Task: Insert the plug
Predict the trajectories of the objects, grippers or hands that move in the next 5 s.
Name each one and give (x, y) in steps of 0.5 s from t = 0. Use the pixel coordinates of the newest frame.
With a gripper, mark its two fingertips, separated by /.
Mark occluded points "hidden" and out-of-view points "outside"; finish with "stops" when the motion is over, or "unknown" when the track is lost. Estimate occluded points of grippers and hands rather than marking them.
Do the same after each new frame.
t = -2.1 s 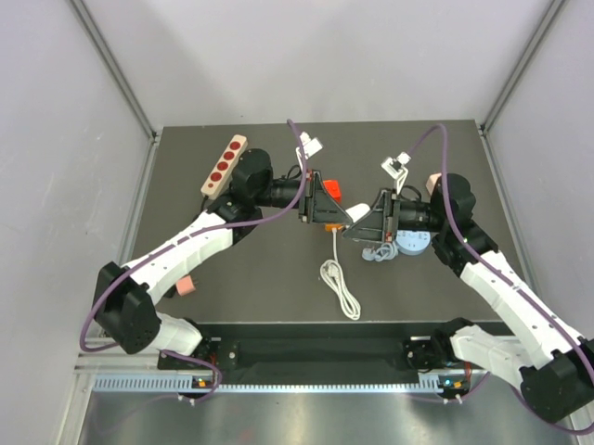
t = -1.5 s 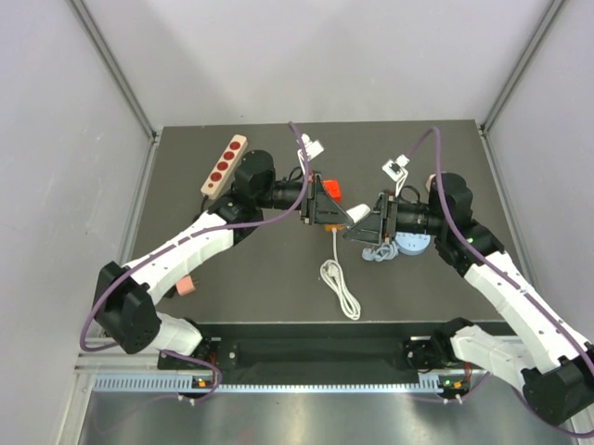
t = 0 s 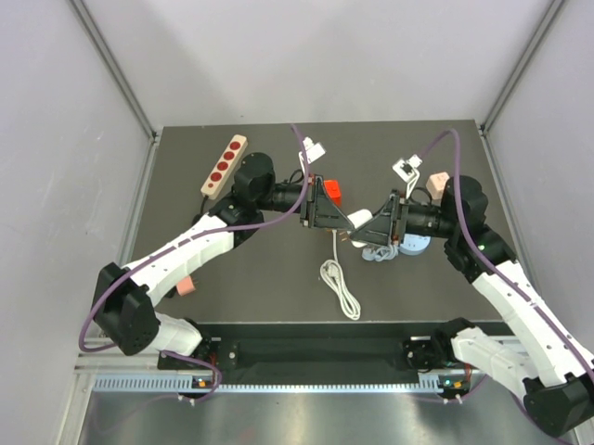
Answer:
white plug adapter: (361, 228) (361, 229) (361, 231) (362, 231) (363, 232) (385, 230) (407, 229) (410, 227) stops
robot's left gripper: (353, 225)/(354, 226) (354, 222)/(355, 224) (354, 222)/(354, 223) (354, 222)/(355, 223) (336, 202)/(342, 203) (280, 196)/(300, 195) (267, 206)/(288, 206) stops
robot's right gripper: (349, 233)/(352, 230) (352, 235)/(353, 234) (351, 236)/(352, 233) (350, 232)/(351, 230) (354, 232)/(355, 231) (409, 227)/(413, 227) (410, 232)/(414, 232) (406, 229)/(410, 229) stops

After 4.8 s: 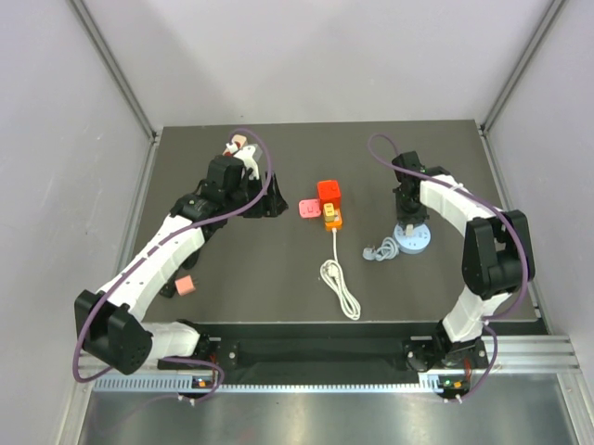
white plug adapter: (409, 224) (409, 226) (409, 225) (407, 223) (403, 220) (396, 220) (389, 218) (391, 215) (394, 214) (402, 213) (411, 211)
round blue power socket: (412, 238) (412, 238) (411, 237) (407, 233) (403, 231) (400, 229) (397, 227) (396, 225) (398, 224) (405, 223) (413, 223)
robot's right gripper: (407, 227)/(411, 227) (406, 228)/(410, 228) (405, 228)/(409, 228) (401, 225)/(405, 225) (397, 223)/(400, 222) (392, 222)/(395, 222) (383, 222)/(387, 221) (384, 219)/(388, 218) (389, 218)/(392, 218) (396, 216)/(399, 217) (406, 215)/(410, 216)

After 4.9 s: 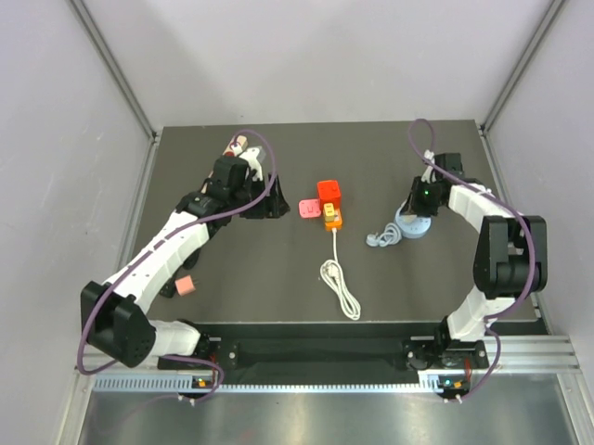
white plug adapter: (410, 211) (413, 211) (417, 211) (422, 210) (427, 208) (385, 198) (359, 197) stops
round blue power socket: (412, 222) (416, 223) (419, 223) (425, 225) (430, 227) stops
robot's left gripper: (267, 209)/(289, 209) (271, 211)/(292, 210) (272, 211)/(293, 211) (272, 211)/(293, 211) (275, 209)/(295, 208) (308, 203)/(319, 200) (336, 198)/(337, 199) (340, 203)/(340, 203) stops
robot's right gripper: (405, 215)/(408, 216) (411, 217)/(414, 218) (412, 217)/(415, 218) (412, 214)/(415, 215) (419, 212)/(423, 213) (379, 199)/(382, 199) (342, 199)/(342, 199) (340, 199)/(341, 199) (343, 198)/(344, 197) (343, 205)/(346, 203) (343, 206)/(346, 203)

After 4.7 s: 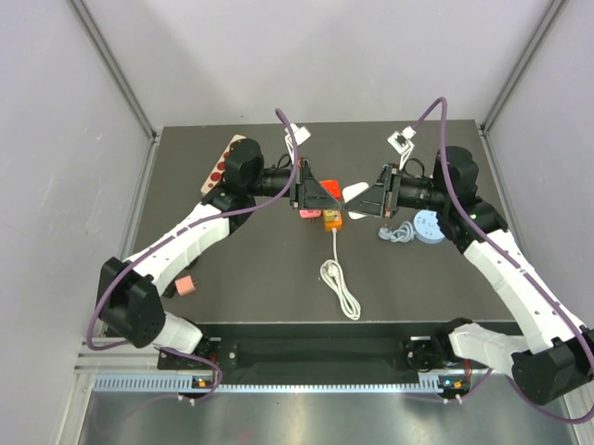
white plug adapter: (357, 200) (358, 200) (358, 202) (372, 205) (409, 212) (434, 219) (433, 217) (430, 214) stops
robot's left gripper: (342, 205)/(342, 205) (342, 205)/(342, 205) (342, 207)/(342, 207) (342, 208)/(342, 208) (323, 204)/(332, 204) (291, 212)/(310, 212) stops
robot's right gripper: (344, 205)/(346, 204) (344, 204)/(348, 202) (347, 203)/(350, 201) (349, 205)/(350, 204) (388, 193)/(391, 193) (432, 220)/(436, 220) (431, 225)/(435, 225) (428, 217)/(431, 217) stops

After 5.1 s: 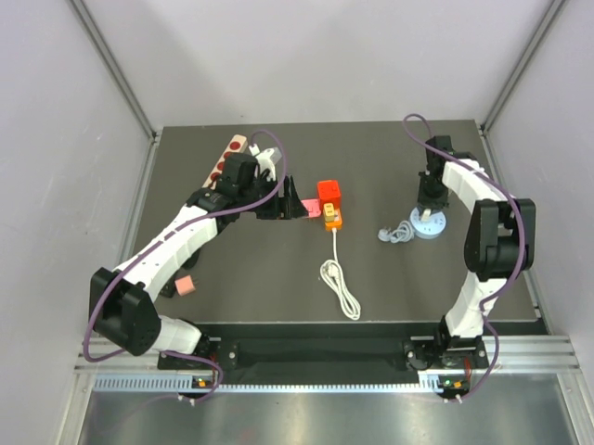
white plug adapter: (426, 210) (421, 208) (417, 206) (414, 202) (404, 197) (389, 195) (381, 195) (381, 199) (386, 203) (362, 204) (354, 201)
round blue power socket: (428, 222) (425, 220) (422, 217) (416, 212) (406, 207) (392, 204) (385, 204) stops
robot's left gripper: (287, 213)/(307, 213) (287, 213)/(307, 213) (287, 213)/(307, 213) (286, 214)/(306, 213) (286, 216)/(306, 215) (287, 217)/(307, 216) (287, 219)/(307, 218) (293, 210)/(312, 208) (315, 195)/(328, 193) (333, 199)/(341, 200) (345, 210)/(347, 211)
robot's right gripper: (422, 214)/(426, 215) (417, 211)/(421, 211) (416, 211)/(419, 211) (408, 205)/(412, 206) (401, 201)/(404, 201) (386, 199)/(390, 198) (378, 200)/(381, 199) (379, 199)/(382, 198) (384, 207)/(388, 206) (348, 211)/(350, 211) (342, 203)/(344, 203)

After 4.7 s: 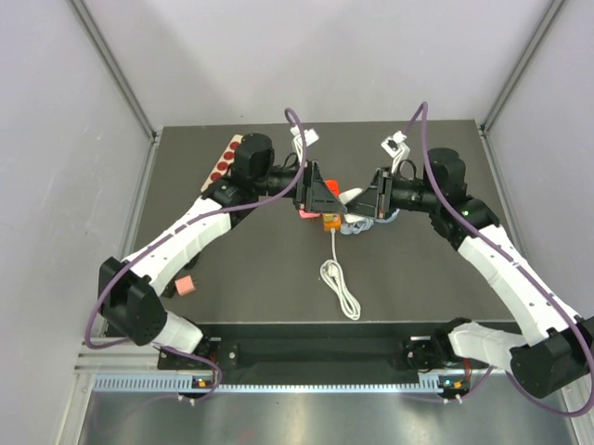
white plug adapter: (354, 205) (355, 199) (355, 201) (356, 202) (356, 203) (387, 198) (418, 192) (435, 189) (438, 196) (432, 212) (412, 223)
round blue power socket: (382, 206) (382, 206) (382, 206) (382, 206) (382, 206) (382, 206) (382, 206) (382, 206) (380, 214) (381, 231) (381, 235)
robot's left gripper: (340, 206)/(346, 208) (345, 212)/(345, 212) (344, 214)/(344, 214) (345, 214)/(345, 214) (344, 216)/(344, 216) (327, 202)/(333, 206) (332, 195)/(348, 196) (359, 198)/(370, 199) (362, 211)/(365, 211) (378, 259)/(382, 260) (303, 209)/(324, 205)
robot's right gripper: (344, 207)/(345, 206) (343, 201)/(344, 200) (343, 207)/(344, 204) (352, 204)/(353, 202) (355, 201)/(355, 200) (385, 177)/(388, 176) (414, 188)/(418, 189) (439, 189)/(444, 190) (435, 191)/(440, 192) (435, 208)/(439, 209) (407, 229)/(411, 229)

